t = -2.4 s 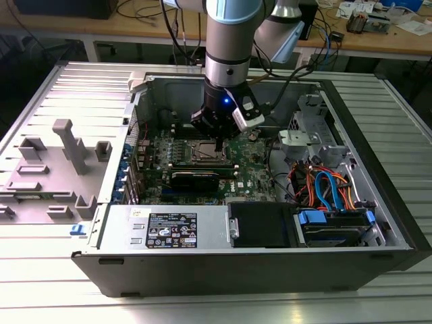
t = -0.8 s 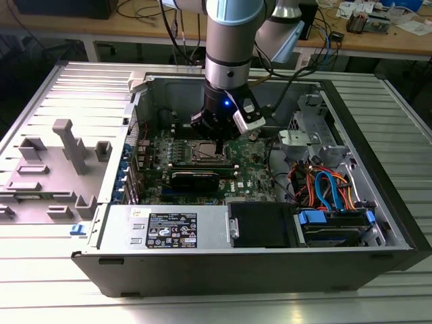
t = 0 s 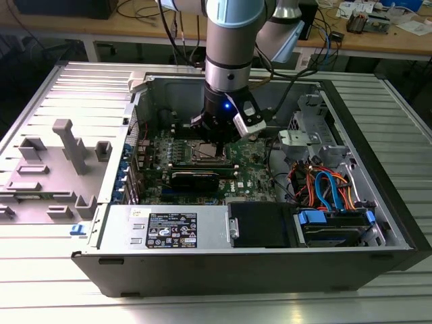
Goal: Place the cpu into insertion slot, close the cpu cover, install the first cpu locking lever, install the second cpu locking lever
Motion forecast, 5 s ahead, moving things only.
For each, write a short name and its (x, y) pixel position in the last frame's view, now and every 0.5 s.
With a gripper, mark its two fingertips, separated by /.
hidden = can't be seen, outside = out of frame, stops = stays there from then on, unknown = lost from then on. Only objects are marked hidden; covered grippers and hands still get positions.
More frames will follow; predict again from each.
gripper: (219, 152)/(218, 152) (218, 154)/(218, 154) (217, 154)/(217, 154) (217, 154)/(217, 154) (217, 155)/(217, 155) (217, 156)/(216, 156) (216, 156)/(216, 156) (216, 156)/(216, 156) (216, 155)/(216, 155) (210, 155)/(209, 155) (208, 156)/(207, 156)

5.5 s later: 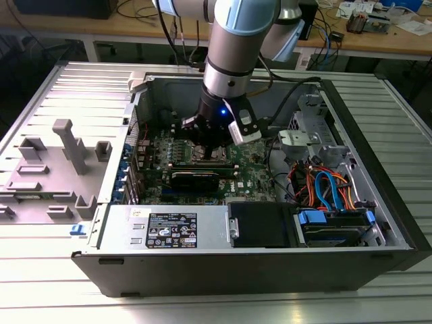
gripper: (207, 156)/(207, 155) (205, 156)/(204, 156) (199, 157)/(199, 157) (198, 158)/(198, 158) stops

